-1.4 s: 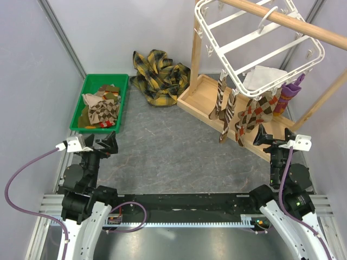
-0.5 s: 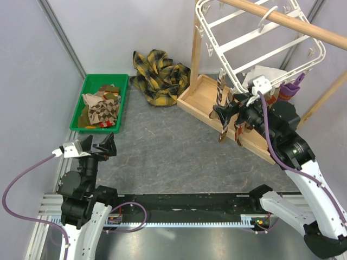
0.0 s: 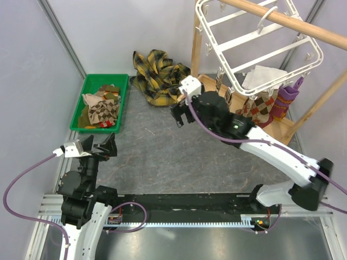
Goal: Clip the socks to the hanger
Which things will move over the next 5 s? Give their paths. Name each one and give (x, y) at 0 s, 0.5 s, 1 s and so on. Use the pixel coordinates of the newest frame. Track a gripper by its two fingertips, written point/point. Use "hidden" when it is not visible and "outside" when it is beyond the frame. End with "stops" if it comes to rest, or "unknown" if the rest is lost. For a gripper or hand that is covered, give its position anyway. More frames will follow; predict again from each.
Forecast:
wooden rack with tray base: (260, 84) (260, 84) (260, 84) (259, 86) (258, 96) (258, 101) (258, 101) (258, 101) (258, 101) (257, 93) (257, 83)
white clip hanger: (259, 39) (258, 40) (258, 40) (255, 45) (247, 63) (244, 68) (245, 69) (246, 70) (246, 69) (246, 64) (244, 53)
robot's left gripper: (93, 134)/(112, 132) (93, 134)/(113, 132) (95, 134)/(114, 132) (95, 134)/(114, 132) (96, 134)/(115, 132) (102, 133)/(121, 134) (126, 130)/(142, 135) (137, 122)/(151, 129) (134, 122)/(149, 128) stops
robot's right gripper: (173, 111)/(190, 98) (174, 100)/(189, 95) (173, 94)/(187, 92) (166, 116)/(178, 111) (167, 158)/(176, 147) (180, 166)/(191, 154) (187, 151)/(203, 143) (206, 134)/(224, 135) (224, 130)/(241, 134) (229, 119)/(245, 122) (228, 108)/(244, 108)

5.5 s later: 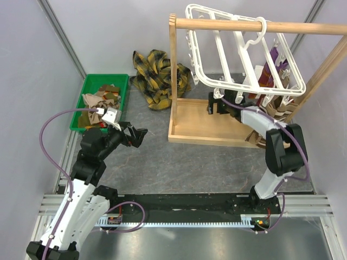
robot's left gripper: (130, 122)/(146, 129) (128, 122)/(144, 129) (132, 123)/(147, 130) (134, 123)/(149, 131) (140, 125)/(154, 134) (167, 121)/(181, 133) (194, 112)/(210, 128) (212, 98)/(231, 112) (218, 91)/(235, 101) (223, 92)/(229, 95) (223, 98)/(226, 100)
robot's right gripper: (209, 109)/(225, 107) (190, 134)/(204, 127) (194, 156)/(205, 142) (217, 124)/(236, 113) (223, 107)/(244, 98) (219, 101)/(239, 92) (219, 99)/(237, 91) (223, 99)/(242, 93) (227, 100)/(246, 94) (227, 100)/(246, 94) (220, 100)/(238, 95)

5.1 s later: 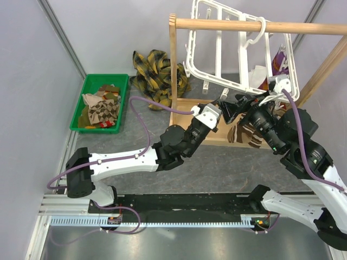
green plastic bin: (100, 103) (100, 103) (100, 103) (100, 103) (100, 103) (100, 103) (100, 103) (104, 105) (115, 112) stops
tan and brown argyle sock: (101, 110) (101, 110) (101, 110) (101, 110) (101, 110) (101, 110) hidden hidden hidden (120, 118) (120, 118)
robot's left gripper: (223, 98)/(226, 100) (223, 100)/(226, 102) (222, 101)/(224, 103) (221, 100)/(223, 102) (209, 104)/(223, 114) (144, 109)/(162, 112) (110, 122)/(126, 117) (124, 126)/(139, 122) (131, 126)/(145, 123) (107, 127)/(116, 120) (107, 128)/(111, 124)
robot's right gripper: (219, 99)/(236, 95) (214, 95)/(229, 91) (216, 94)/(226, 91) (218, 92)/(223, 91) (221, 89)/(222, 89) (223, 90)/(224, 90) (224, 91)/(225, 91) (224, 92)/(225, 92) (226, 93)/(226, 93) stops

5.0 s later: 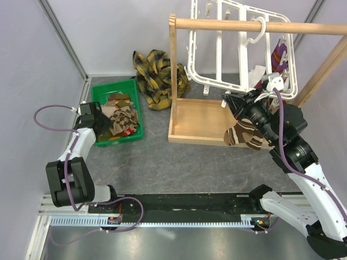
tan and brown argyle sock: (120, 118) (120, 118) (117, 116) (111, 112) (116, 112) (111, 112) (114, 114) (117, 115) stops
robot's left gripper: (107, 128)/(111, 123) (112, 129)/(113, 128) (103, 116)/(103, 116) (78, 83)/(78, 83) (119, 103)/(119, 103) (132, 120)/(135, 121) (123, 121)/(134, 119) (118, 130)/(128, 128) (125, 129)/(132, 129) (127, 133)/(132, 133) (129, 132)/(129, 132)

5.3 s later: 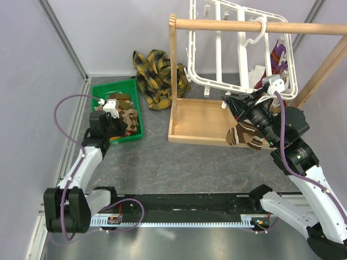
white clip hanger: (243, 48) (242, 47) (241, 47) (241, 48) (240, 48) (239, 48) (239, 47) (238, 47) (236, 46) stops
tan and brown argyle sock: (119, 116) (122, 115) (134, 118) (160, 129) (183, 139) (200, 140) (206, 136) (208, 131) (212, 131) (211, 127) (209, 129)
robot's left gripper: (126, 125)/(126, 125) (123, 106)/(123, 106) (125, 99)/(125, 99) (156, 111)/(156, 111) (191, 130)/(191, 130) (203, 127)/(203, 127) (209, 118)/(209, 118) (213, 115)/(213, 115) (215, 111)/(215, 111) (215, 107)/(215, 107) (215, 106)/(215, 106)
robot's right gripper: (226, 95)/(227, 95) (224, 94)/(225, 94) (224, 94)/(224, 94) (222, 94)/(223, 93) (221, 93)/(222, 93) (220, 93)/(221, 93) (218, 93)/(219, 92) stops

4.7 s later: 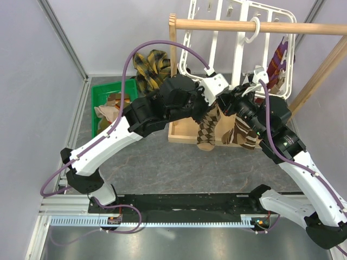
tan and brown argyle sock: (208, 127) (210, 131) (210, 127) (213, 129) (218, 130) (212, 126) (210, 125) (212, 120) (206, 120) (205, 117) (210, 118)
robot's left gripper: (215, 106)/(215, 106) (214, 113)/(214, 113) (215, 111)/(215, 111) (216, 106)/(216, 106) (216, 104)/(216, 104) (214, 104)/(214, 104) (205, 98)/(212, 107) (188, 101)/(201, 116) (188, 83)/(204, 94) (190, 77)/(201, 83) (198, 82)/(200, 83)
robot's right gripper: (215, 93)/(216, 92) (217, 92)/(217, 92) (215, 92)/(216, 92) (215, 92)/(216, 92) (216, 92)/(216, 92) (213, 96)/(224, 93) (213, 98)/(229, 93) (217, 101)/(234, 94) (221, 102)/(239, 94) (221, 103)/(239, 94) (211, 107)/(227, 94)

